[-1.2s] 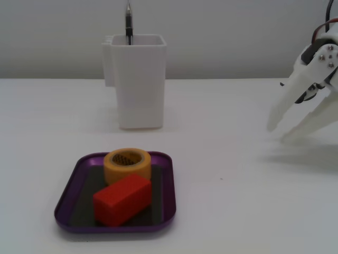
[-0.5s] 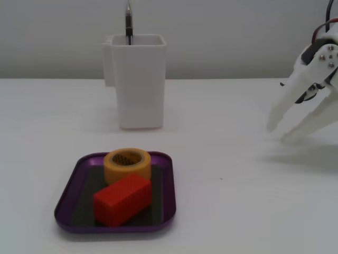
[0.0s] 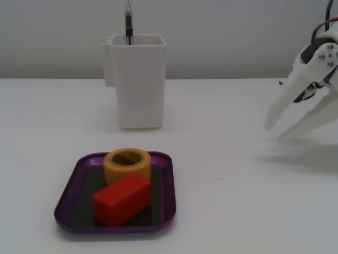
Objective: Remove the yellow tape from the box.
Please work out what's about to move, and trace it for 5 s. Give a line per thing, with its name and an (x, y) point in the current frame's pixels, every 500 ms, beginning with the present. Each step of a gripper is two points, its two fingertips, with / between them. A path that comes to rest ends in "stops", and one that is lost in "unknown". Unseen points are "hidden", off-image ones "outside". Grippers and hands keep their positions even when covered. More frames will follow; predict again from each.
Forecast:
yellow tape roll: (127, 167) (127, 167) (127, 167) (127, 167) (127, 167) (133, 168) (136, 154) (136, 130) (152, 91) (199, 96) (233, 149)
purple tray: (118, 193) (118, 193) (118, 193) (118, 193) (118, 193) (116, 194) (113, 191) (108, 183) (101, 177) stops
red block: (123, 199) (123, 199) (123, 199) (123, 199) (123, 199) (121, 201) (119, 196) (109, 185) (97, 175) stops
white robot gripper: (267, 129)/(279, 139) (239, 128)/(263, 134) (211, 127)/(247, 129) (175, 131)/(219, 132) (140, 148)/(184, 149) (140, 166)/(172, 169) (145, 155)/(167, 161) (146, 130)/(163, 135) (164, 87)/(179, 92) (211, 92)/(226, 97) (240, 144)/(259, 146)

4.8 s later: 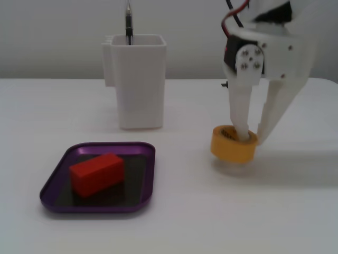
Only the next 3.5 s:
yellow tape roll: (234, 144) (231, 156) stops
white robot gripper: (245, 141)/(259, 144) (233, 148)/(259, 149) outside (252, 91)/(278, 113) (253, 112)/(279, 131) (270, 128)/(279, 136) (274, 131)/(279, 136) (274, 131)/(279, 136)

